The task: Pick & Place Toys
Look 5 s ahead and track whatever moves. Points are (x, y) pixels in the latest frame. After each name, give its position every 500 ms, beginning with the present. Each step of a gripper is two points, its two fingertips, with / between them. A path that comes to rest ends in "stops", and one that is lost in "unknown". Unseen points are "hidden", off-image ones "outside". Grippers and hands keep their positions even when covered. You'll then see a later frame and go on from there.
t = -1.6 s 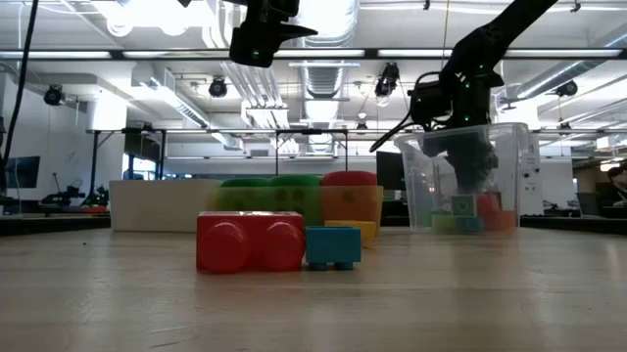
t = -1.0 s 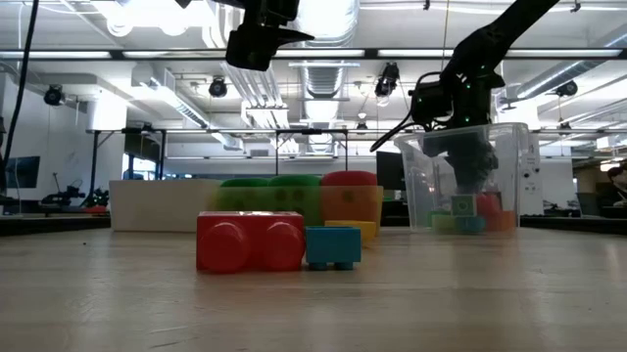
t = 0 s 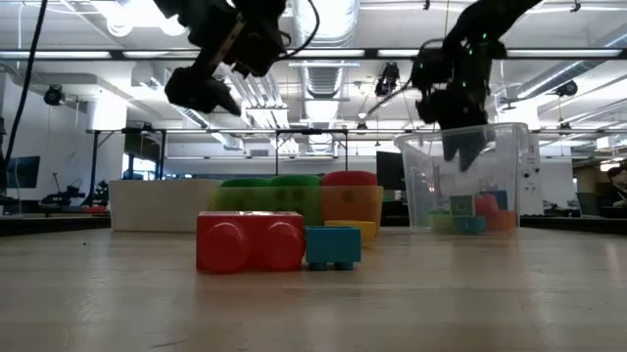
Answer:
small red block: hidden hidden hidden hidden (170, 237) (166, 237) (163, 238) (164, 238) (215, 146) hidden hidden
robot's left gripper: (239, 111)/(279, 52) (202, 194)/(249, 155) (187, 220)/(228, 192) (203, 228)/(243, 205) (184, 245)/(212, 234) (181, 245)/(194, 241) (163, 244)/(159, 245) (164, 252)/(160, 254) (192, 184)/(192, 176) outside outside
robot's right gripper: (449, 164)/(463, 174) (432, 97)/(448, 117) (437, 94)/(455, 117) (440, 99)/(459, 119) (438, 95)/(457, 115) (439, 95)/(457, 116) (439, 93)/(458, 115) (437, 87)/(455, 111) (422, 8)/(424, 46) outside outside

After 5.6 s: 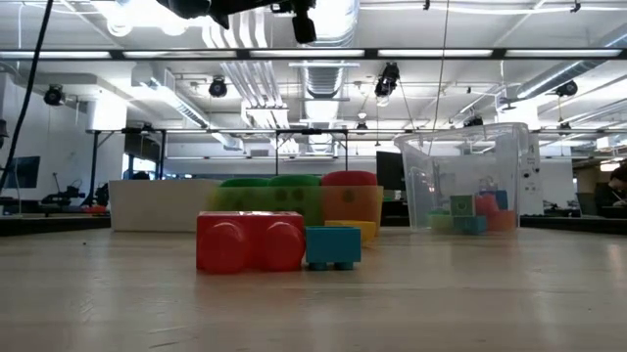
small red block: hidden hidden hidden (412, 32) (440, 92) (456, 147) (461, 177) (468, 196) (469, 200) stops
robot's left gripper: outside outside outside outside (312, 59)/outside (313, 52)/outside (314, 48)/outside (314, 49)/outside (314, 49)/outside (314, 49)/outside (280, 89)/(307, 37)
robot's right gripper: outside outside outside (387, 5)/(390, 14) (430, 100)/(435, 106) (446, 155)/(452, 160) (452, 187)/(459, 191) (459, 205)/(466, 208) (458, 206)/(467, 210) (455, 203)/(469, 210) (454, 181)/(475, 193)

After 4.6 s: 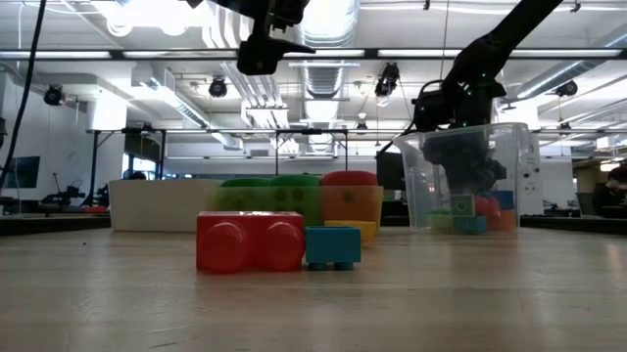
yellow block: (351, 234) (351, 234) (351, 234) (351, 234) (351, 234) (351, 234) (355, 233) (358, 233) (361, 182) (380, 97) (419, 100)
robot's left gripper: (314, 50)/outside (277, 92)/(307, 41) (274, 73)/(296, 17) (228, 37)/outside (204, 43)/outside (204, 44)/outside (203, 43)/outside (202, 43)/outside (206, 43)/outside (229, 44)/outside (237, 42)/outside
robot's right gripper: (455, 202)/(471, 210) (454, 167)/(475, 181) (434, 74)/(455, 102) (378, 59)/(413, 89) (335, 130)/(380, 147) (330, 200)/(376, 204) (324, 227)/(372, 229) (351, 242)/(369, 241) (353, 203)/(365, 205) (364, 86)/(371, 94) (427, 103)/(433, 108)

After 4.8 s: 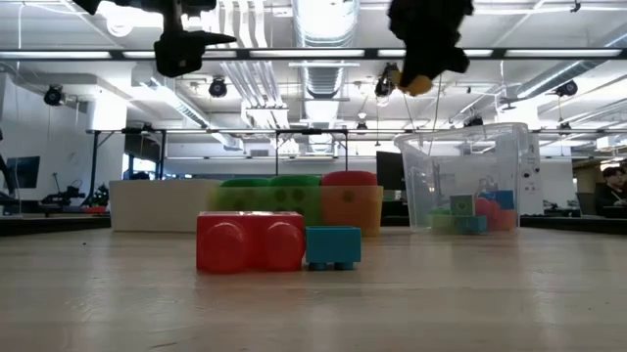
yellow block: (411, 82) (431, 127) (451, 173) (454, 186) (464, 178) (474, 183) (475, 188) (472, 190) (469, 193) (466, 195) (464, 197)
robot's left gripper: (235, 40)/outside (236, 43)/outside (232, 48)/outside (232, 50)/outside (233, 51)/outside (234, 53)/outside (234, 53)/outside (234, 53)/outside (227, 63)/outside (226, 84)/(243, 19) (214, 108)/(218, 43)
robot's right gripper: (401, 89)/(408, 94) (444, 133)/(450, 137) (453, 180)/(456, 183) (452, 194)/(456, 196) (463, 180)/(466, 182) (481, 191)/(484, 192) (476, 192)/(480, 193) (471, 190)/(481, 192) (471, 189)/(485, 193) (471, 165)/(486, 173) (466, 104)/(478, 127)

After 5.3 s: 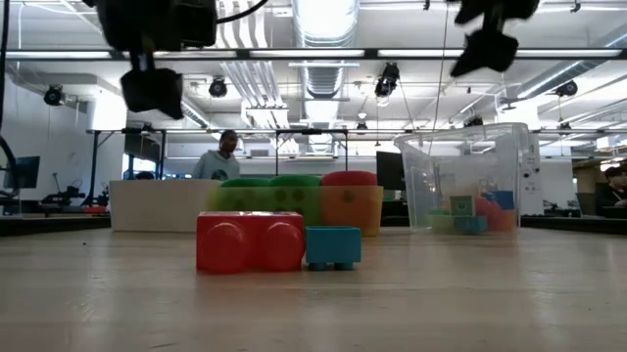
teal block: (333, 247) (333, 247) (333, 247) (333, 247) (336, 224) (342, 186) (355, 150) (403, 124) (443, 113) (456, 161) (459, 181)
robot's left gripper: (183, 117)/(180, 56) (117, 163)/(106, 113) (87, 174)/(72, 131) (83, 174)/(67, 130) (77, 174)/(62, 129) (77, 173)/(63, 128) (104, 161)/(98, 104) (145, 119)/(154, 53) (171, 113)/(185, 51) (172, 117)/(194, 60) (171, 117)/(195, 61)
robot's right gripper: (458, 34)/(455, 80) (434, 38)/(415, 96) (375, 118)/(349, 156) (347, 239)/(320, 236) (345, 256)/(332, 249) (345, 253)/(338, 249) (358, 136)/(352, 142) (392, 67)/(395, 75) (446, 116)/(454, 119) (458, 162)/(462, 164) (467, 193)/(471, 194)

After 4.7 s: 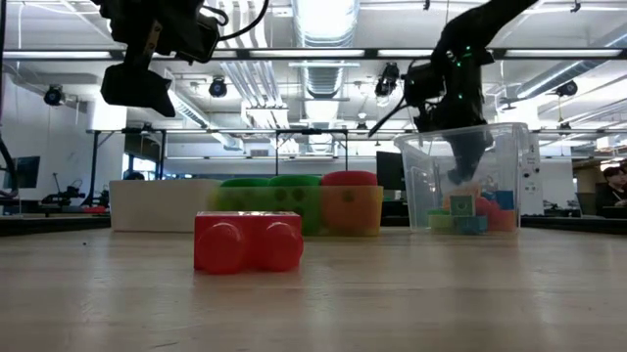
yellow block: (464, 197) (459, 202) (453, 208) (447, 215) stops
teal block: (460, 177) (459, 183) (457, 188) (460, 192) (457, 201) (453, 208) stops
green letter cube: (462, 206) (460, 213) (457, 219) stops
robot's left gripper: (171, 117)/(195, 60) (171, 118)/(195, 61) (171, 118)/(196, 61) (171, 118)/(195, 62) (171, 118)/(195, 61) (171, 120)/(196, 64) (197, 118)/(215, 60) (214, 169)/(201, 129) (229, 166)/(226, 131) (238, 221)/(230, 212) (257, 262)/(250, 278)
robot's right gripper: (463, 175)/(467, 177) (468, 198)/(472, 199) (464, 196)/(468, 198) (459, 189)/(465, 192) (458, 188)/(471, 194) (454, 173)/(467, 179) (446, 128)/(464, 140) (453, 79)/(469, 103) (468, 60)/(479, 88) (479, 67)/(486, 95) (481, 64)/(487, 93)

